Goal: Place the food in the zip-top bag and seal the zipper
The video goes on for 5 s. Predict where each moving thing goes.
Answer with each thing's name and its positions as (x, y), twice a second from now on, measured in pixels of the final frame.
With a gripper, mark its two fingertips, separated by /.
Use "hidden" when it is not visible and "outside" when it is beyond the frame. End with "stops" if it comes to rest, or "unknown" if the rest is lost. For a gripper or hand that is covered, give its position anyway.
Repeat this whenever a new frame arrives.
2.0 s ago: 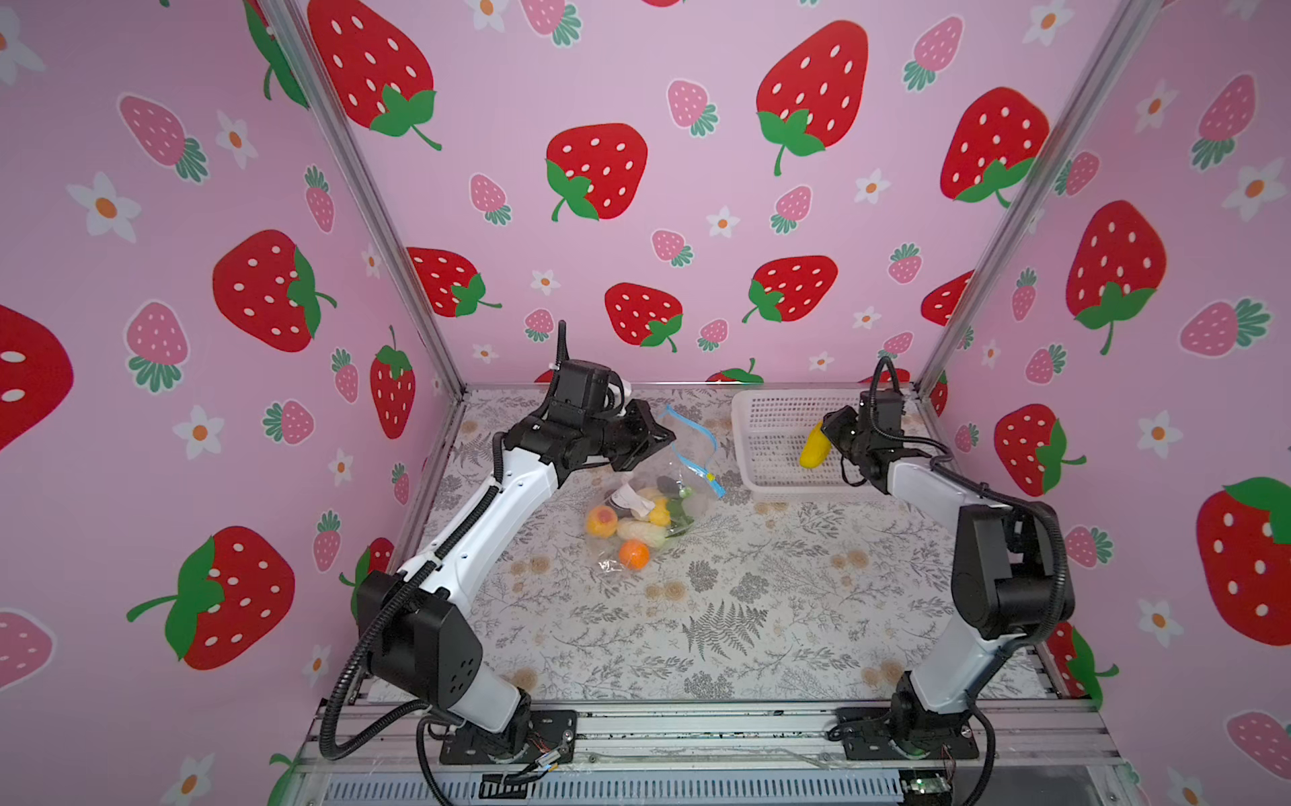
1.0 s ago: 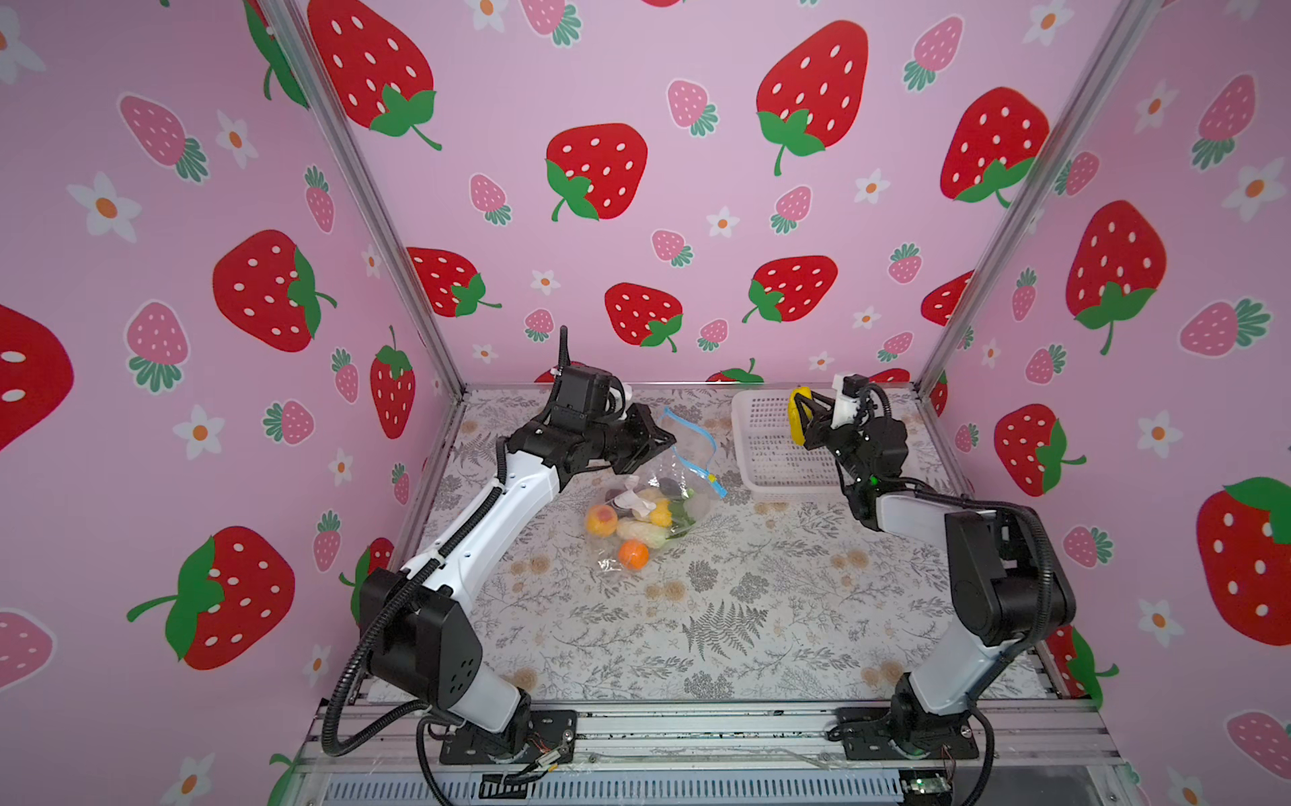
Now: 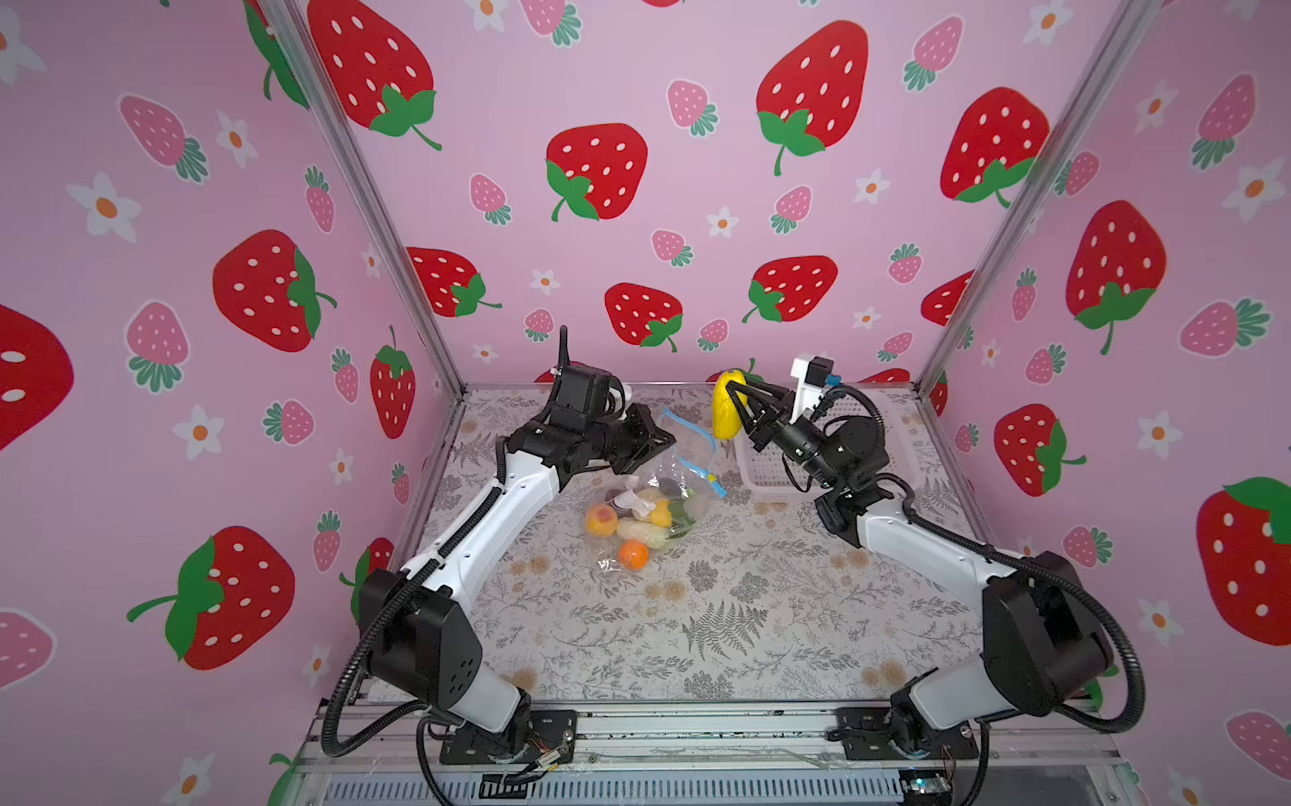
yellow toy corn: (726, 405) (696, 413) (683, 422) (678, 429) (674, 435) (674, 437) (656, 478) stops
robot's right gripper: (730, 383)/(736, 379) (697, 388)/(701, 386) (681, 399)/(685, 397) (675, 408)/(679, 406) (668, 415)/(674, 412) (668, 416)/(674, 413) (665, 419)/(675, 413) (667, 422)/(678, 416) (715, 421)/(725, 416) (801, 481)/(814, 483) (819, 511)/(829, 513)

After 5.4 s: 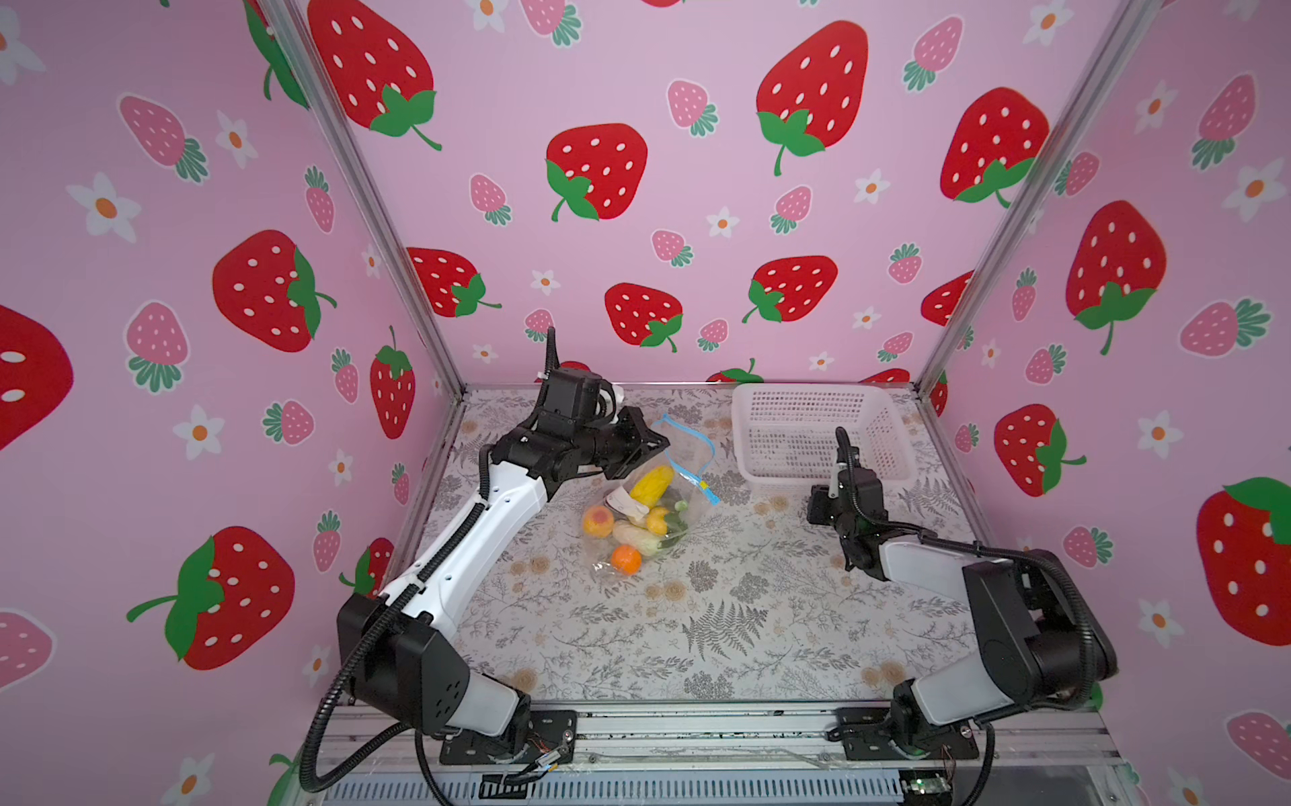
yellow toy corn: (652, 484) (652, 484) (652, 484) (652, 485) (652, 486) (652, 488) (652, 488) (651, 488) (647, 482) (646, 482) (656, 519)
clear zip-top bag with blue zipper: (652, 498) (651, 498) (651, 499) (650, 499) (650, 500) (650, 500) (650, 500) (649, 500) (649, 496) (657, 484) (676, 465)
white plastic basket: (821, 433) (819, 421) (819, 414) (819, 406) stops
robot's right gripper: (815, 488)/(827, 490) (817, 467)/(831, 470) (826, 453)/(840, 457) (834, 449)/(849, 453) (792, 431)/(806, 436) (710, 421)/(724, 424) (695, 439)/(710, 442) (693, 448)/(697, 449) (687, 447)/(687, 447) (679, 421)/(679, 421) (685, 404)/(685, 404)

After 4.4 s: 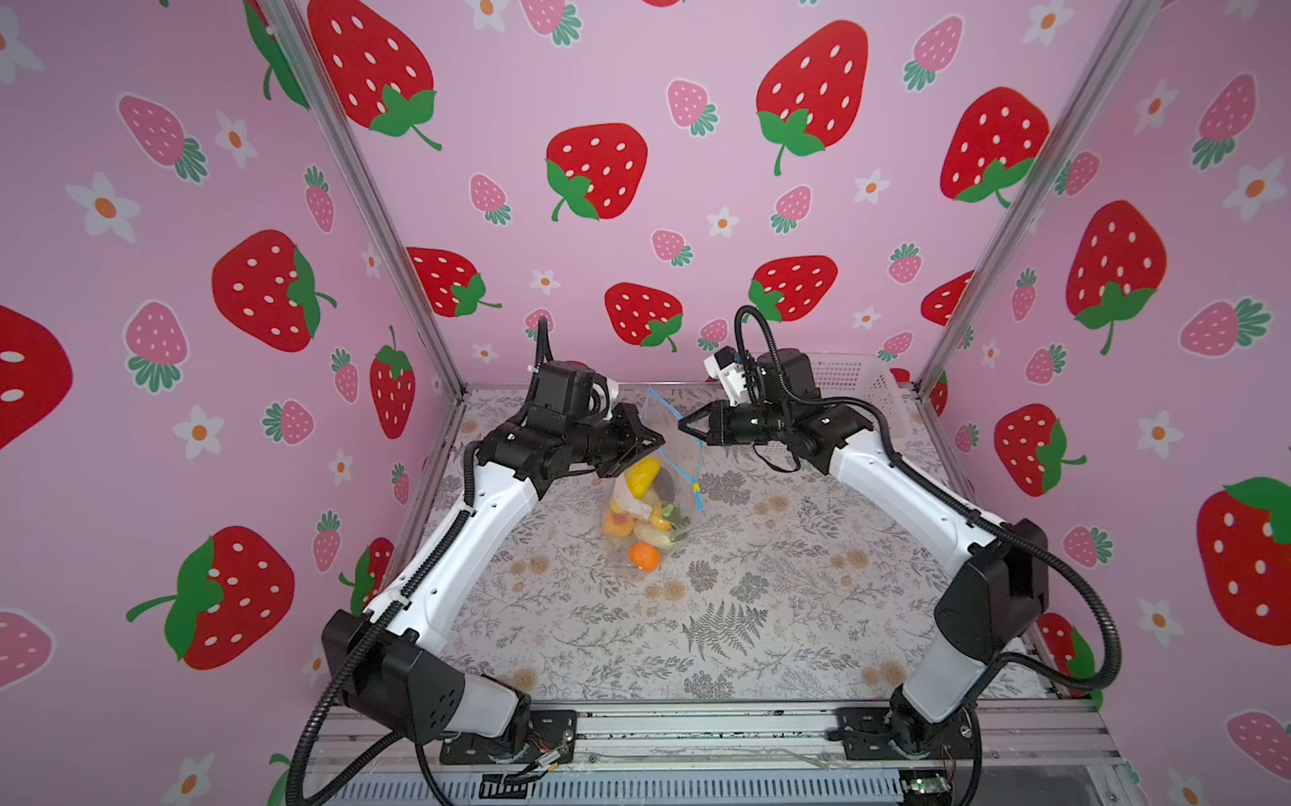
yellow toy corn: (641, 474) (662, 518) (655, 527) (681, 535) (684, 536) (684, 536) (684, 536) (684, 536) (679, 535) (673, 535) (664, 536)
clear zip-top bag with blue zipper: (652, 490) (678, 463) (684, 470) (702, 480) stops
robot's left gripper: (662, 439)/(662, 439) (663, 421)/(664, 421) (697, 422)/(697, 422) (706, 437)/(715, 432) (698, 459)/(726, 455) (691, 482)/(719, 491) (705, 494)/(714, 498) (706, 496)/(707, 497) (701, 499)/(708, 502) (702, 499)/(703, 499) (689, 483)/(690, 483)
robot's right gripper: (679, 427)/(679, 427) (685, 407)/(685, 407) (701, 411)/(702, 411) (713, 426)/(713, 426) (722, 415)/(722, 415) (721, 413)/(722, 413) (721, 412)/(721, 412) (721, 412)/(721, 412) (723, 411)/(723, 411) (723, 409)/(723, 409) (745, 381)/(758, 381)

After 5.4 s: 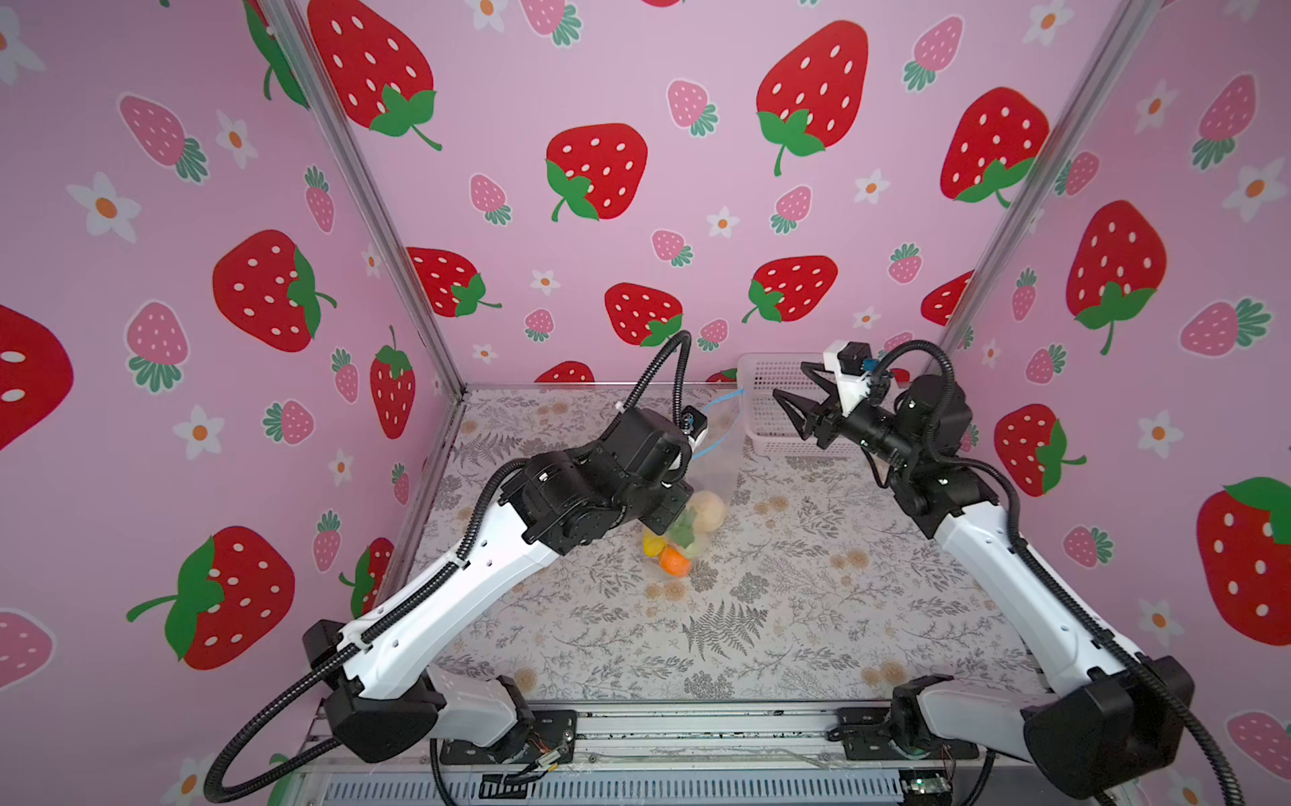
yellow toy corn: (656, 540) (648, 548) (650, 548) (650, 548) (650, 548) (650, 548) (650, 548) (653, 546) (671, 536) (688, 526) (702, 519)
clear zip-top bag with blue zipper: (692, 490) (690, 500) (690, 502) (690, 502) (690, 502) (690, 502) (690, 502) (691, 504) (698, 504) (705, 504) (714, 505)
robot's left gripper: (672, 481)/(672, 481) (657, 493)/(657, 493) (656, 499)/(656, 499) (658, 499)/(658, 500) (657, 499)/(657, 499) (656, 501)/(656, 502) (654, 500)/(654, 500) (654, 499)/(654, 499) (652, 498)/(652, 498) (645, 492)/(646, 493) (642, 485)/(642, 485)
robot's right gripper: (774, 392)/(799, 369) (787, 444)/(791, 417) (785, 444)/(785, 411) (761, 427)/(759, 390) (746, 429)/(740, 401) (743, 425)/(738, 403) (743, 431)/(737, 411) (742, 427)/(740, 419) (750, 421)/(749, 421) (769, 411)/(769, 411) (793, 428)/(794, 428)

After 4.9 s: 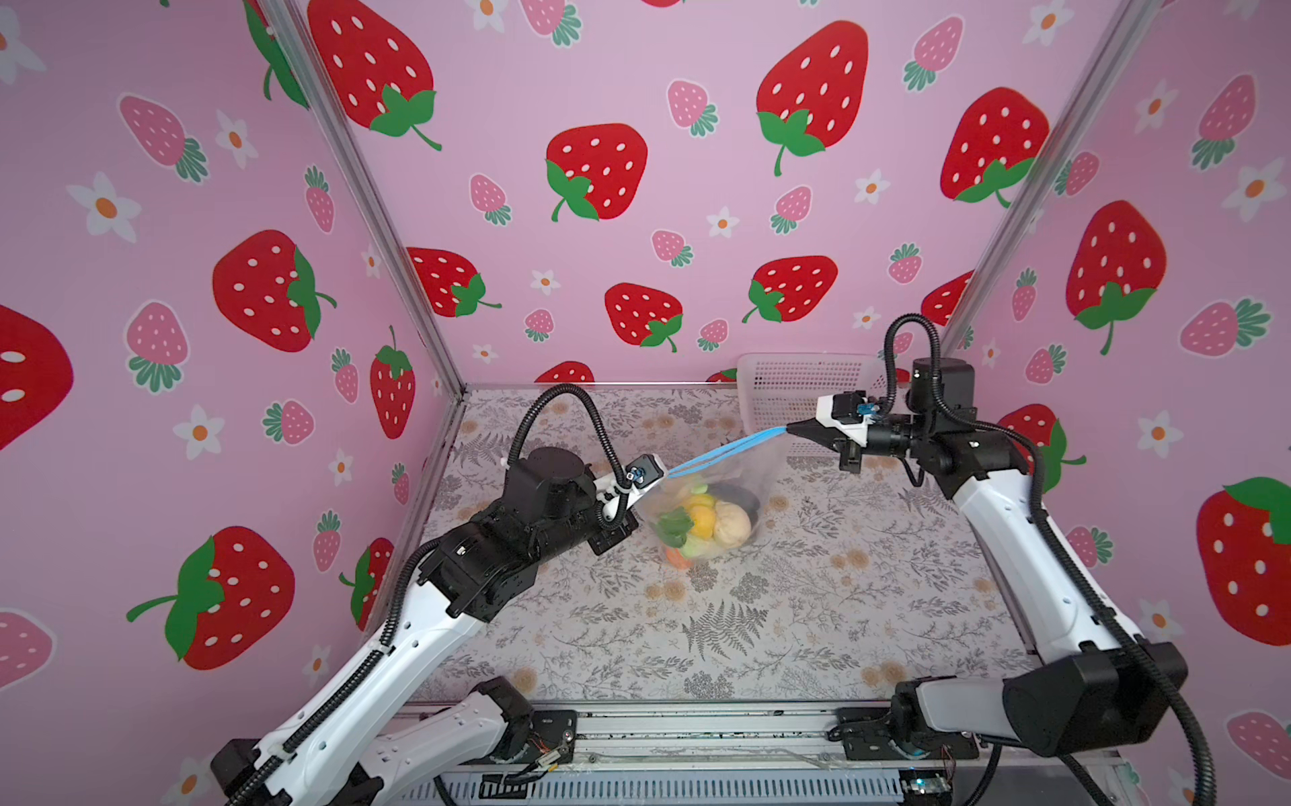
yellow toy corn: (700, 514) (712, 542) (708, 540) (706, 540) (704, 540) (704, 540) (700, 540) (698, 540) (696, 538) (689, 538) (683, 538)
clear zip-top bag with blue zipper: (712, 500) (722, 524) (722, 528) (720, 529) (718, 530) (718, 530) (716, 530) (714, 530) (712, 532) (705, 530) (697, 529)
robot's right gripper: (789, 428)/(789, 428) (803, 458)/(803, 458) (797, 468)/(799, 455) (727, 488)/(724, 466) (693, 503)/(689, 471) (675, 494)/(674, 470) (669, 489)/(668, 477) (669, 486)/(669, 481) (671, 481)/(671, 476) stops

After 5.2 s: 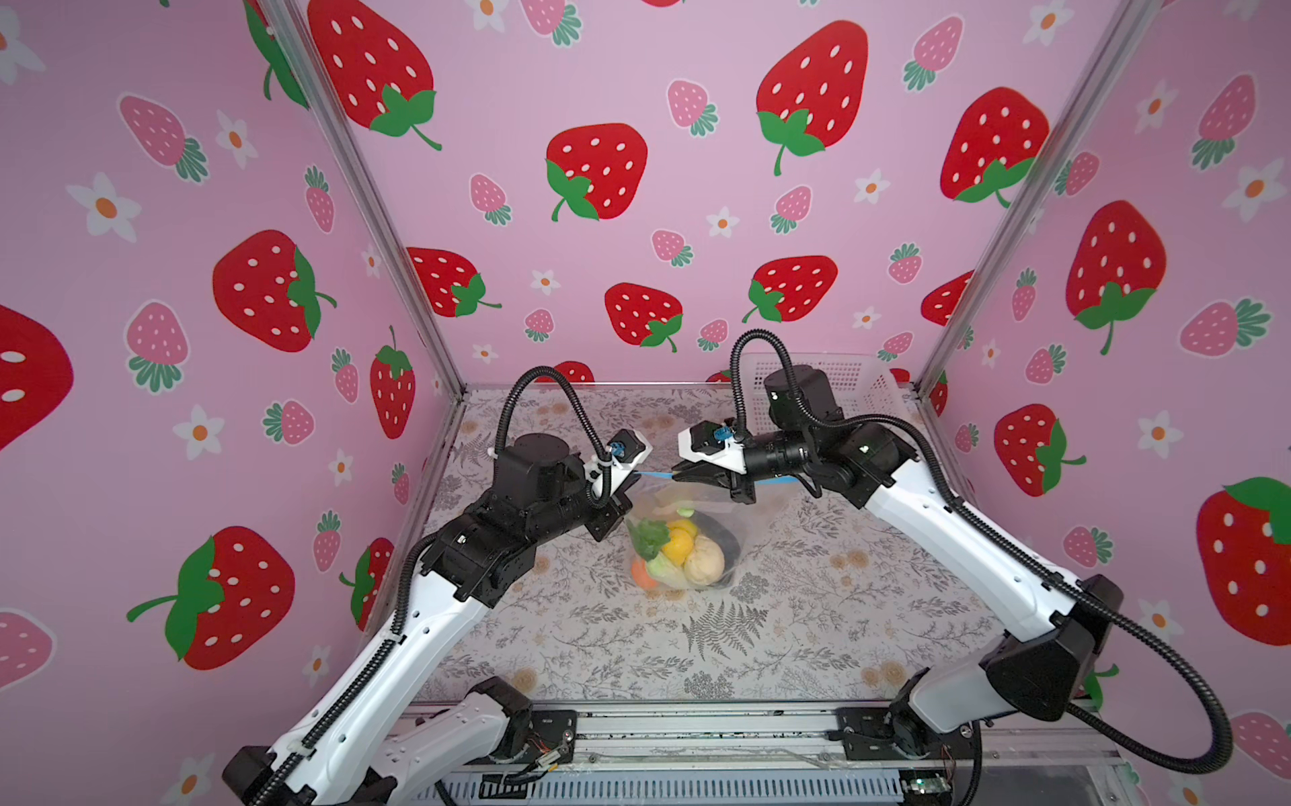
yellow toy corn: (680, 538) (671, 535) (668, 531) (665, 528) (662, 527) stops
clear zip-top bag with blue zipper: (694, 528) (683, 523) (678, 519) (675, 518) (672, 517) (670, 516) (669, 516) stops
robot's left gripper: (636, 473)/(636, 474) (624, 468)/(624, 468) (609, 461)/(609, 461) (602, 459)/(602, 459) (596, 460)/(596, 460) (590, 458)/(591, 459) (587, 459)/(587, 459) (584, 459)/(584, 459) (582, 458)/(583, 458) stops
robot's right gripper: (677, 476)/(677, 471) (680, 472)/(680, 468) (684, 468)/(684, 463) (686, 466)/(686, 462) (688, 466)/(688, 462) (688, 468)/(688, 464) (692, 467)/(692, 463) (698, 465)/(698, 461) (708, 461)/(708, 457) stops

